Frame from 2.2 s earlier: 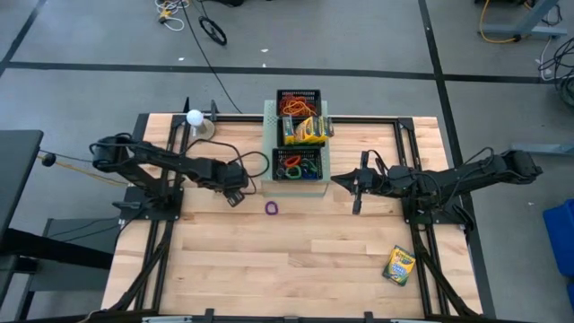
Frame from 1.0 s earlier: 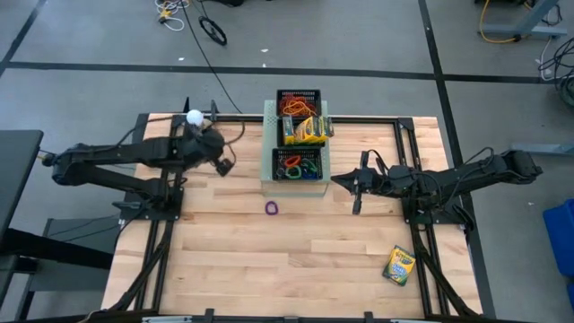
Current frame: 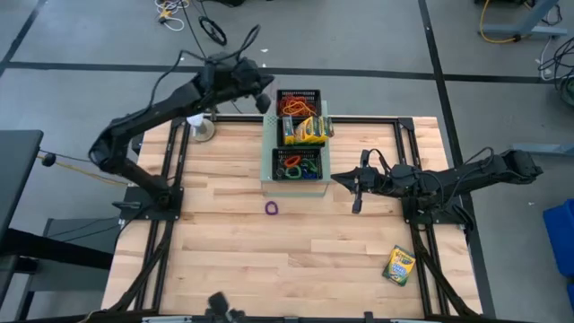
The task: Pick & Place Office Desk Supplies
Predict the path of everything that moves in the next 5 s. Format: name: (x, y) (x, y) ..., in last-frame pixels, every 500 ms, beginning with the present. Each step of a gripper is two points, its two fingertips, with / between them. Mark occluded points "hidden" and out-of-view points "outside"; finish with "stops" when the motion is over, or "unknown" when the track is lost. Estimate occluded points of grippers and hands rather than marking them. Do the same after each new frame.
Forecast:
thin red rubber band: (275, 84) (288, 73) (290, 95) (289, 97) stops
robot's left gripper: (271, 78)/(271, 78) (284, 61)/(284, 61) (295, 80)/(296, 81) (283, 86)/(287, 92) (263, 129)/(264, 130) (247, 161)/(247, 161) (250, 185)/(250, 185) (251, 210)/(252, 213) (271, 216)/(271, 222) (275, 212)/(275, 219) (270, 215)/(271, 218)
robot's right gripper: (331, 177)/(331, 176) (331, 177)/(331, 176) (331, 177)/(331, 176) (331, 177)/(331, 176) (331, 173)/(332, 172) (334, 175)/(334, 174) (326, 202)/(326, 201) (324, 200)/(324, 200) (324, 205)/(324, 205) stops

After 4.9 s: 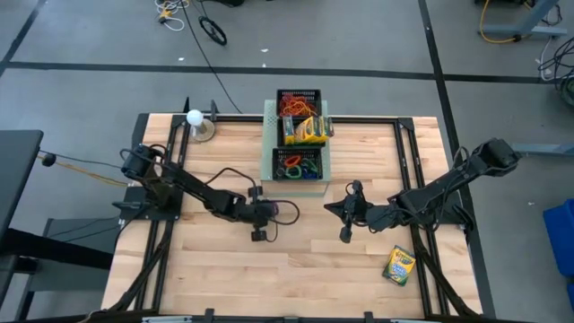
purple hair tie: (272, 208) (274, 190) (275, 171) (286, 161) (283, 165) stops
robot's left gripper: (271, 212)/(271, 217) (266, 226)/(266, 227) (274, 180)/(274, 181) (284, 162)/(285, 166) (278, 157)/(278, 164) (258, 182)/(258, 183) (246, 180)/(246, 181) stops
robot's right gripper: (324, 207)/(324, 206) (324, 207)/(324, 207) (324, 207)/(324, 206) (324, 207)/(324, 207) (324, 207)/(324, 207) (323, 206)/(323, 205) (332, 213)/(333, 212) (365, 248)/(367, 245) (394, 283)/(398, 274) (390, 276)/(391, 274) (351, 269)/(351, 268)

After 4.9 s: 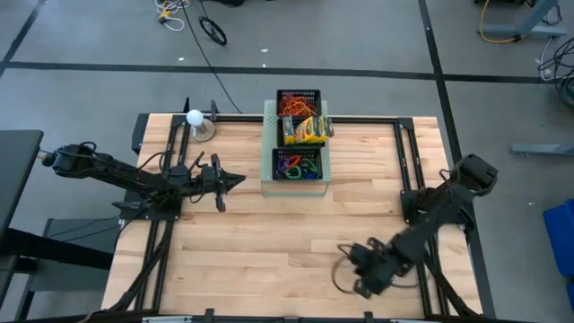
yellow crayon box: hidden (386, 268) (387, 268) (367, 270) (341, 254) (315, 238) (305, 233) (305, 236) (305, 239) (309, 244) (310, 250)
robot's right gripper: (356, 273)/(356, 273) (378, 264)/(382, 257) (388, 264)/(392, 256) (374, 262)/(374, 261) (330, 238)/(330, 238) (304, 227)/(304, 227) (302, 229)/(302, 227) (301, 237)/(300, 230) (304, 245)/(304, 231) (305, 244)/(306, 227) (320, 270)/(319, 254)

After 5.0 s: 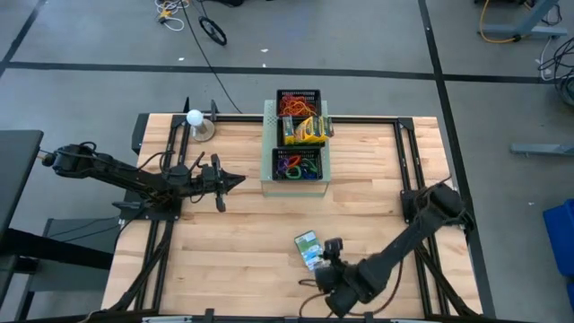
yellow crayon box: (310, 250) (310, 250) (308, 217) (305, 177) (303, 137) (305, 122) (306, 111) (305, 120) (303, 123) (302, 126) (301, 130)
robot's right gripper: (320, 270)/(319, 254) (318, 261)/(316, 252) (308, 257)/(308, 256) (285, 247)/(285, 247) (307, 150)/(307, 150) (316, 111)/(316, 111) (309, 110)/(309, 110) (306, 118)/(307, 118) (304, 120)/(306, 121) (310, 121)/(314, 120) (300, 154)/(300, 153)

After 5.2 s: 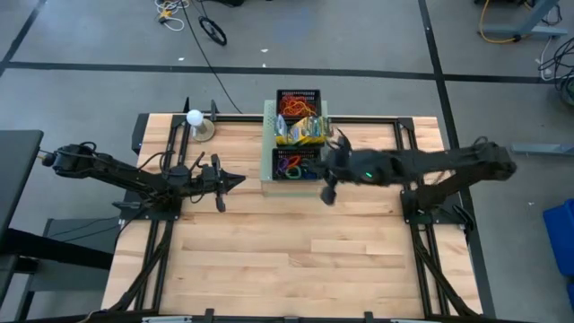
robot's left gripper: (246, 177)/(246, 178) (246, 177)/(246, 178) (246, 178)/(246, 179) (239, 209)/(239, 210) (231, 203)/(231, 203) (234, 191)/(234, 191) (238, 170)/(238, 170) (225, 158)/(225, 158) stops
robot's right gripper: (307, 165)/(307, 165) (329, 188)/(329, 188) (346, 189)/(346, 189) (352, 188)/(352, 188) (341, 177)/(341, 177) (342, 174)/(342, 174) (350, 169)/(350, 169) (362, 163)/(362, 163) stops

